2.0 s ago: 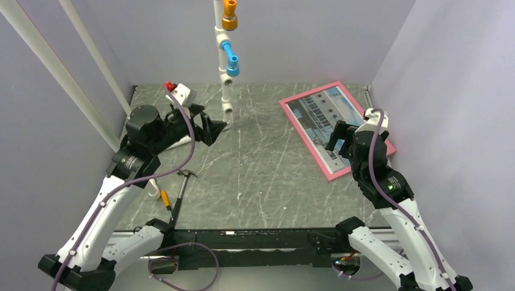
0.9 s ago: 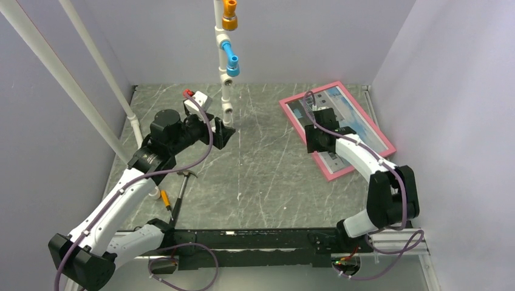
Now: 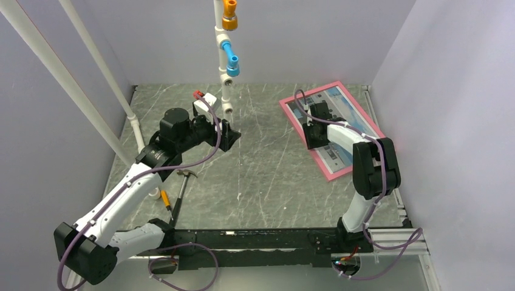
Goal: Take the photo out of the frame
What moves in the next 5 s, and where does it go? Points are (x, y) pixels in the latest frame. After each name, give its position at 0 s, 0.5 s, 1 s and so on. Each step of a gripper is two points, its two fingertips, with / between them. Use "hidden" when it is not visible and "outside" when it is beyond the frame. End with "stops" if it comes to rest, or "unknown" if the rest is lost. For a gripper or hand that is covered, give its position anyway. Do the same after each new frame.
pink picture frame: (336, 129) (336, 129) (336, 129) (336, 129) (334, 132) (322, 139) (314, 146) stops
robot's left gripper: (222, 121)/(240, 133) (225, 123)/(242, 135) (225, 124)/(243, 136) (226, 125)/(244, 137) (229, 130)/(247, 139) (242, 141)/(256, 144) (248, 157)/(259, 153) stops
robot's right gripper: (310, 148)/(316, 146) (309, 148)/(313, 147) (308, 148)/(313, 147) (308, 148)/(313, 147) (306, 149)/(310, 148) (292, 153)/(296, 153) (280, 153)/(281, 153) (276, 166)/(288, 164) (278, 168)/(286, 165) stops

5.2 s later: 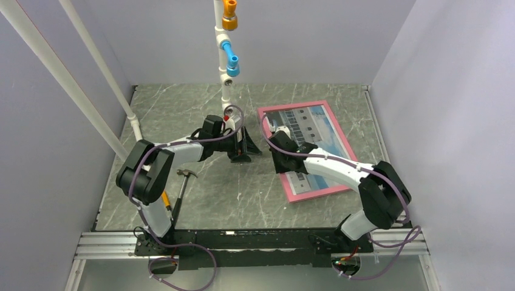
pink picture frame: (310, 150) (303, 155) (297, 160) (296, 163) (296, 164) (295, 165) (299, 163) (304, 162) (317, 152) (312, 137) (308, 122)
robot's right gripper: (278, 168)/(282, 167) (268, 173)/(272, 172) (258, 177)/(262, 176) (251, 183)/(268, 179) (254, 198)/(274, 189) (260, 186)/(273, 180) (263, 182)/(270, 178) (268, 179)/(273, 177) (288, 160)/(294, 158) (289, 135)/(296, 133) (297, 114)/(304, 114)

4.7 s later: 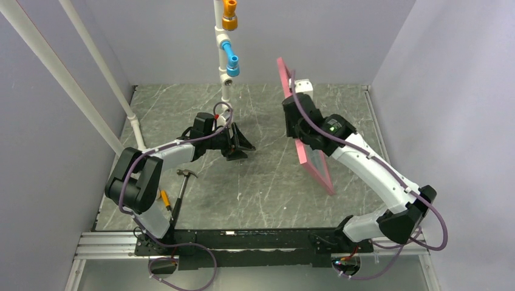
pink picture frame: (307, 129) (309, 115) (323, 114) (316, 122) (308, 130) (307, 136) (309, 139) stops
robot's left gripper: (248, 156)/(255, 149) (248, 156)/(255, 149) (248, 156)/(255, 149) (248, 155)/(255, 148) (247, 156)/(254, 149) (246, 153)/(253, 146) (243, 153)/(251, 147) (232, 146)/(248, 148) (189, 174)/(209, 173) (166, 206)/(180, 196) (162, 207)/(170, 199)
robot's right gripper: (291, 125)/(298, 124) (304, 106)/(311, 107) (334, 102)/(338, 105) (332, 134)/(334, 137) (331, 145)/(333, 148) (335, 152)/(338, 156) (343, 157)/(354, 167) (289, 158)/(305, 159) (265, 191)/(278, 186) stops

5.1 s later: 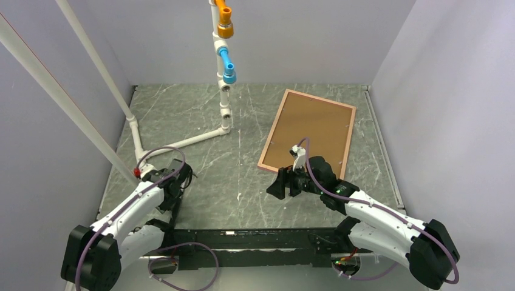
orange-handled screwdriver: hidden hidden hidden (193, 154) (235, 137) (256, 158) (258, 163) (258, 165) stops
robot's left gripper: (162, 207)/(171, 198) (166, 209)/(171, 203) (168, 201)/(170, 198) (185, 167)/(188, 166) (239, 137)/(241, 138) (253, 161)/(255, 163) (258, 164)/(259, 166) (260, 166)/(261, 168) (259, 166)/(260, 168) (259, 162)/(262, 170) (261, 168)/(261, 170)
robot's right gripper: (267, 190)/(280, 184) (267, 190)/(280, 184) (269, 190)/(282, 184) (272, 185)/(290, 179) (279, 171)/(300, 169) (273, 159)/(283, 154) (265, 156)/(270, 152) (259, 160)/(262, 158) (259, 160)/(260, 159) (265, 155)/(266, 154) (264, 161)/(266, 158)

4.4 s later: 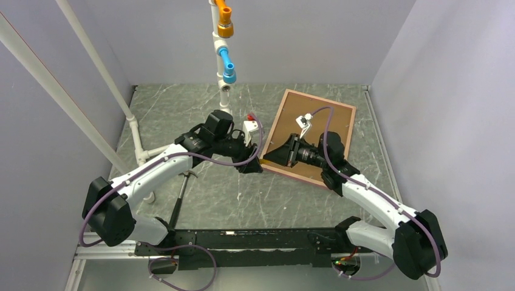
robot's left gripper: (259, 162)/(263, 170) (261, 168)/(261, 169) (262, 172)/(262, 173) (260, 167)/(261, 173) (242, 151)/(251, 156) (249, 156)/(258, 157) (260, 155)/(268, 156) (263, 159)/(266, 159) stops
robot's right gripper: (264, 155)/(265, 155) (264, 160)/(267, 158) (264, 166)/(265, 163) (266, 164)/(266, 162) (286, 145)/(289, 145) (281, 148)/(283, 148) (278, 148)/(280, 148) (277, 147)/(280, 147) (275, 145)/(278, 145) (278, 141)/(280, 141) (288, 118)/(290, 119)

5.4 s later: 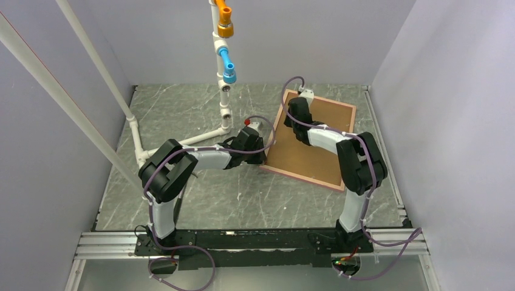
orange-handled screwdriver: hidden hidden hidden hidden hidden hidden hidden hidden (336, 151) (329, 156) (323, 162)
robot's left gripper: (263, 159)/(266, 159) (264, 159)/(267, 160) (264, 160)/(267, 160) (264, 160)/(267, 160) (264, 161)/(267, 161) (254, 168)/(265, 169) (271, 186)/(286, 175) (280, 186)/(290, 172) (286, 179)/(291, 172) (281, 178)/(282, 175) (264, 166)/(267, 165)
robot's right gripper: (287, 117)/(290, 117) (285, 114)/(287, 115) (285, 111)/(287, 112) (287, 108)/(290, 109) (306, 100)/(309, 100) (329, 138)/(332, 139) (330, 149)/(333, 150) (336, 149)/(339, 150) (336, 151)/(339, 151) (335, 151)/(338, 151) (317, 165)/(319, 165)

